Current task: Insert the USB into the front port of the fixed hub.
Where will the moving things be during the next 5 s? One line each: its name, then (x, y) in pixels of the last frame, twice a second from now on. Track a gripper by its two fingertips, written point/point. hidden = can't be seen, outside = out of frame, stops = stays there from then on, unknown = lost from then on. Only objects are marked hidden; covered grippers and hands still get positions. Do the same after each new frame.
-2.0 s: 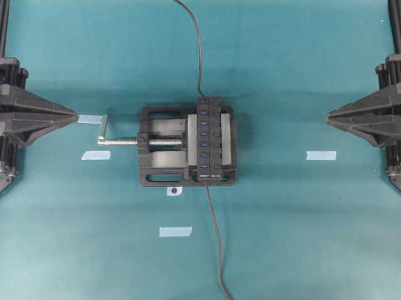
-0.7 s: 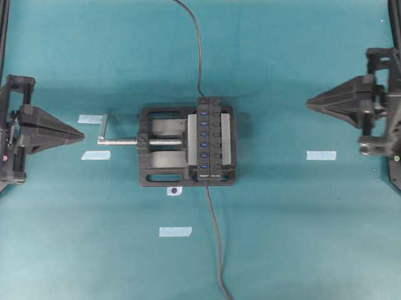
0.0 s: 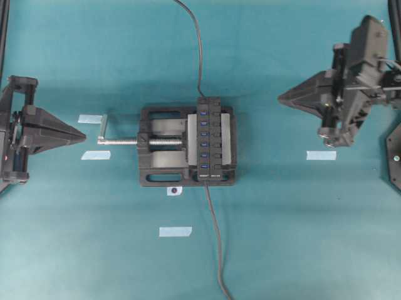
robot's left gripper: (74, 128)/(74, 129) (74, 128)/(74, 129) (74, 127)/(74, 129) (73, 127)/(73, 129) (73, 127)/(73, 129) (73, 127)/(73, 129) (72, 127)/(72, 129) (71, 127)/(71, 128) (69, 126)/(69, 128) (69, 126)/(69, 128) (66, 126)/(66, 128)
robot's right gripper: (281, 99)/(281, 99) (257, 95)/(257, 95) (236, 94)/(236, 94) (224, 94)/(224, 94) (218, 97)/(218, 94) (211, 116)/(218, 74) (207, 114)/(214, 75) (202, 115)/(209, 77) (198, 114)/(205, 76) (199, 111)/(204, 80) (201, 103)/(203, 88)

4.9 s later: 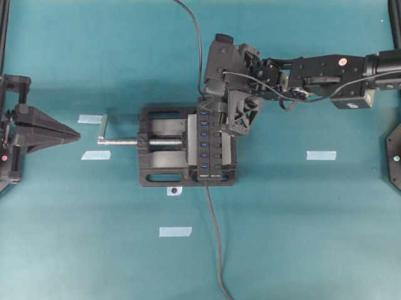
black USB plug with cable: (203, 101) (203, 100) (202, 100) (202, 100) (202, 100) (202, 99) (202, 100) (202, 105) (203, 120) (205, 133) (204, 145)
robot's right gripper: (200, 104)/(203, 88) (201, 101)/(203, 93) (199, 99)/(200, 94) (199, 100)/(200, 95) (198, 100)/(199, 95) (200, 98)/(202, 93) (200, 100)/(201, 94) (199, 105)/(199, 100) (201, 120)/(202, 115) (204, 134)/(204, 129) (202, 144)/(202, 139)

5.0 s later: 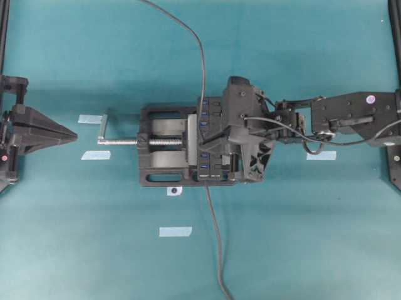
black USB plug with cable: (204, 145) (204, 151) (203, 157) (203, 162) stops
robot's right gripper: (202, 144)/(202, 139) (202, 151)/(202, 146) (201, 159)/(201, 153) (203, 162)/(203, 157) (203, 163)/(203, 158) (203, 164)/(203, 158) (203, 164)/(203, 159) (204, 161)/(204, 156) (208, 161)/(208, 156) (201, 162)/(202, 156) (201, 163)/(201, 158)

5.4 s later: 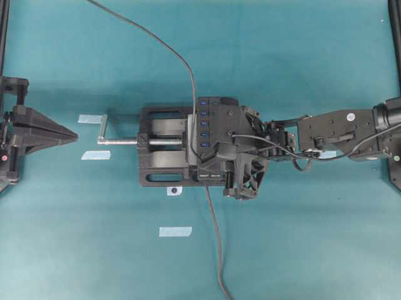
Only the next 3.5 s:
robot's right gripper: (204, 165)/(205, 160) (206, 165)/(206, 160) (208, 166)/(208, 161) (210, 167)/(210, 162) (208, 168)/(208, 163) (205, 169)/(206, 161) (206, 185)/(208, 150) (205, 184)/(207, 148)

